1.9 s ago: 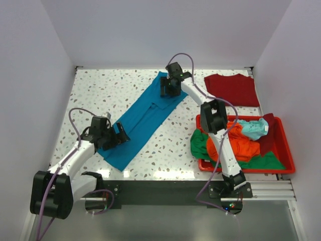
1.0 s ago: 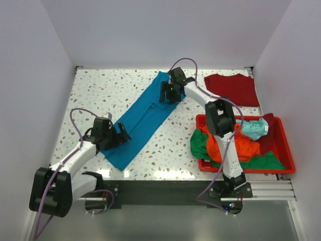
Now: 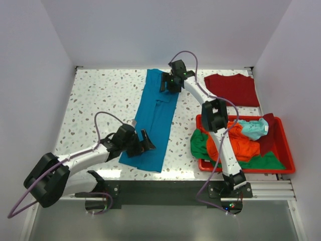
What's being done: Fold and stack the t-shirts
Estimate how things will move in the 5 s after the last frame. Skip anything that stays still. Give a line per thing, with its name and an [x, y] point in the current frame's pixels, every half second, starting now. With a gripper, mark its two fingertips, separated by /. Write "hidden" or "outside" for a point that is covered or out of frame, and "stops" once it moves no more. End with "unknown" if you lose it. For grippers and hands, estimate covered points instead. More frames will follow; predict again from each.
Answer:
robot's left gripper: [142, 153]/[155, 148] [152, 154]/[166, 150] [145, 147]/[161, 144] [126, 147]/[142, 144] [124, 152]/[139, 149] [123, 156]/[137, 153] [127, 160]/[136, 159] [129, 161]/[134, 161] [133, 162]/[135, 162] [136, 163]/[136, 163] [137, 154]/[137, 154]
robot's right gripper: [161, 91]/[171, 92] [162, 91]/[172, 92] [163, 89]/[174, 90] [167, 157]/[178, 154] [172, 165]/[178, 164] [174, 170]/[176, 170] [173, 170]/[174, 170] [172, 170]/[173, 170] [172, 170]/[172, 170] [173, 170]/[173, 170] [173, 161]/[173, 161]

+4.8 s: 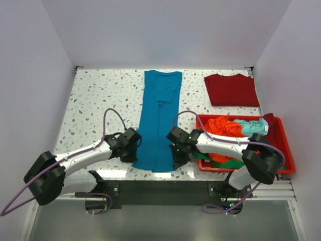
blue t-shirt: [159, 121] [160, 115] [160, 108] [160, 103] stops
robot's left gripper: [135, 162]/[135, 162] [137, 149]/[137, 149] [140, 130]/[140, 130] [143, 108]/[143, 108] [145, 103]/[145, 103] [139, 101]/[147, 100] [134, 107]/[143, 106] [134, 123]/[142, 123] [134, 124]/[141, 124] [134, 124]/[141, 124] [135, 127]/[140, 126]
robot's right gripper: [175, 168]/[175, 168] [172, 155]/[172, 155] [172, 134]/[172, 134] [173, 115]/[173, 115] [176, 109]/[176, 109] [175, 108]/[178, 108] [174, 105]/[182, 105] [176, 126]/[182, 126] [175, 130]/[180, 131] [176, 132]/[177, 132] [176, 132]/[176, 132]

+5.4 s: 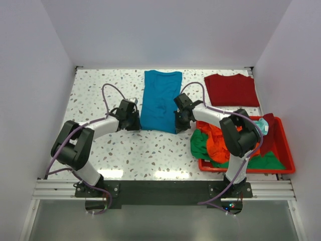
blue t-shirt: [160, 101] [160, 102] [158, 105] [157, 111] [158, 118] [159, 115] [160, 112] [160, 109] [160, 107] stops
robot's left gripper: [138, 128]/[141, 128] [141, 127]/[141, 127] [139, 130]/[139, 130] [137, 134]/[137, 134] [133, 141]/[133, 141] [137, 132]/[137, 132] [141, 115]/[141, 115] [141, 104]/[141, 104] [141, 94]/[141, 94] [141, 97]/[141, 97] [140, 92]/[141, 92]
robot's right gripper: [176, 132]/[176, 132] [177, 132]/[177, 132] [178, 134]/[178, 134] [178, 139]/[178, 139] [180, 142]/[180, 142] [181, 129]/[181, 129] [183, 111]/[183, 111] [182, 97]/[182, 97] [180, 87]/[180, 87] [178, 92]/[178, 92] [176, 86]/[180, 87]

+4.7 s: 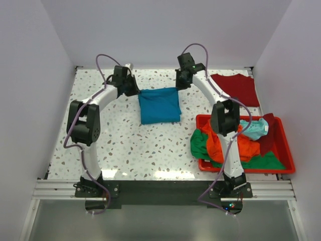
blue t-shirt: [160, 105] [160, 105] [160, 105] [160, 105] [160, 105] [159, 106] [161, 106] [175, 102] [196, 90] [208, 89] [217, 80]
robot's left gripper: [140, 93]/[140, 93] [131, 94]/[144, 90] [135, 102]/[144, 99] [138, 104]/[144, 103] [141, 106]/[143, 106] [143, 106]/[144, 106] [143, 106]/[148, 105] [137, 107]/[145, 105] [132, 113]/[142, 112] [130, 122]/[140, 121] [130, 126]/[139, 124]
robot's right gripper: [178, 89]/[178, 89] [170, 86]/[184, 87] [171, 99]/[185, 101] [172, 101]/[184, 104] [170, 100]/[181, 104] [164, 104]/[173, 107] [170, 107]/[170, 107] [185, 102]/[186, 102] [204, 84]/[204, 84] [215, 81]/[215, 81] [222, 72]/[222, 72]

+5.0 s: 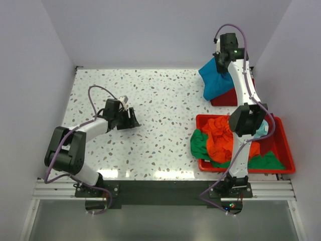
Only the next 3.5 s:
blue t-shirt: [218, 79] [225, 78] [223, 78] [222, 79] [226, 88] [229, 90] stops
robot's left gripper: [129, 126]/[139, 125] [129, 128]/[138, 127] [129, 127]/[138, 126] [129, 127]/[139, 126] [129, 127]/[139, 126] [128, 125]/[139, 124] [118, 111]/[133, 109] [108, 111]/[124, 107]
robot's right gripper: [222, 71]/[223, 71] [230, 72]/[230, 72] [227, 72]/[228, 71] [225, 72]/[225, 72] [226, 74]/[244, 71] [222, 82]/[239, 78] [200, 93]/[218, 91] [201, 109]/[218, 109]

